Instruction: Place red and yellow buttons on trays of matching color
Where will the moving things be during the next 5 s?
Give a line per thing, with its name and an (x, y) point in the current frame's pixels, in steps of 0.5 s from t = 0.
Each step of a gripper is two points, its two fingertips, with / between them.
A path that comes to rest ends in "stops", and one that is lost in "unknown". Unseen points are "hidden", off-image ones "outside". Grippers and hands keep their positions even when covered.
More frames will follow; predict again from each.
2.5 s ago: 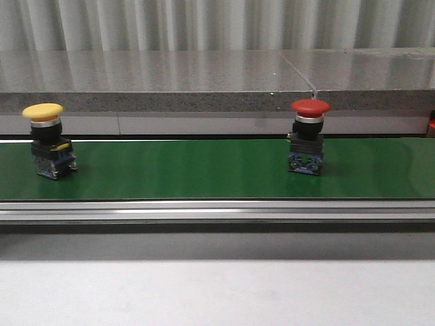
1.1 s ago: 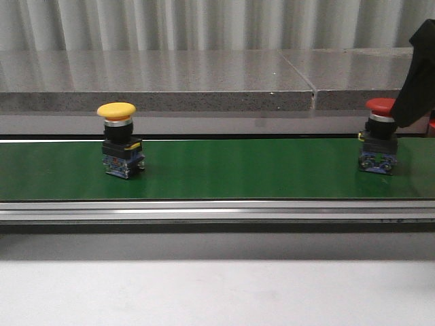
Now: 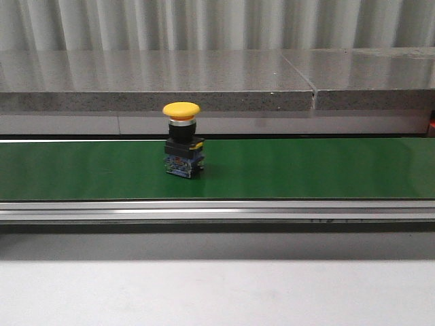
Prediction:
yellow push button: (184, 140) (210, 140) (236, 139) (262, 139) (289, 139) (317, 139) (343, 139) (370, 139) (394, 139) (418, 139) (432, 139)

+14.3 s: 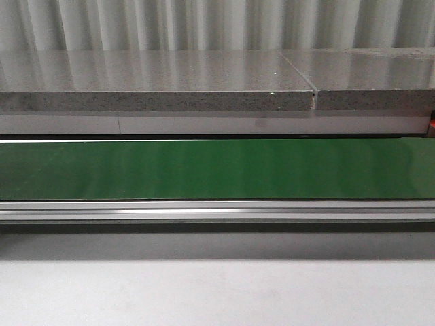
red push button: hidden hidden hidden (0, 142) (7, 139) (24, 137) (47, 136) (74, 136) (100, 136) (126, 136) (150, 135)

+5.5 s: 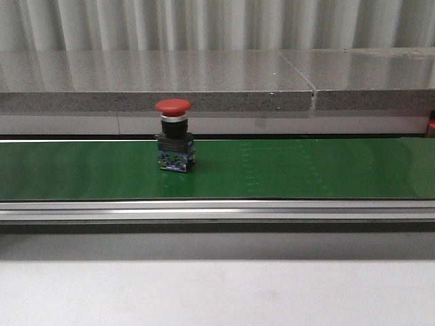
red push button: (175, 135) (201, 135) (225, 134) (251, 134) (277, 134) (302, 134) (330, 134) (358, 134) (385, 133) (412, 133) (430, 104)
yellow push button: hidden hidden hidden hidden (4, 145) (13, 142) (37, 142) (65, 141) (92, 141) (120, 141) (148, 140)
black gripper: outside outside outside outside outside outside outside outside outside (408, 124)/(420, 119) (417, 104)/(428, 100)

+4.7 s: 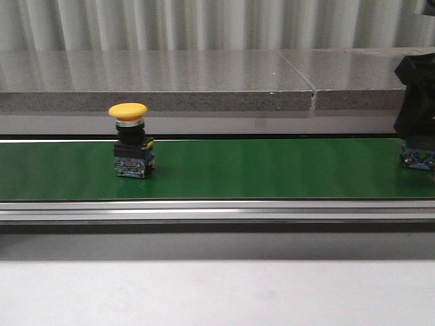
red push button: (423, 133) (434, 85) hidden hidden hidden hidden hidden hidden hidden hidden hidden
yellow push button: (132, 141) (159, 140) (185, 140) (209, 140) (238, 140) (267, 139) (296, 139) (321, 139) (348, 139) (376, 139) (405, 138)
black gripper: (402, 137)/(418, 131) (428, 82)/(434, 79) outside outside outside outside outside outside outside outside outside

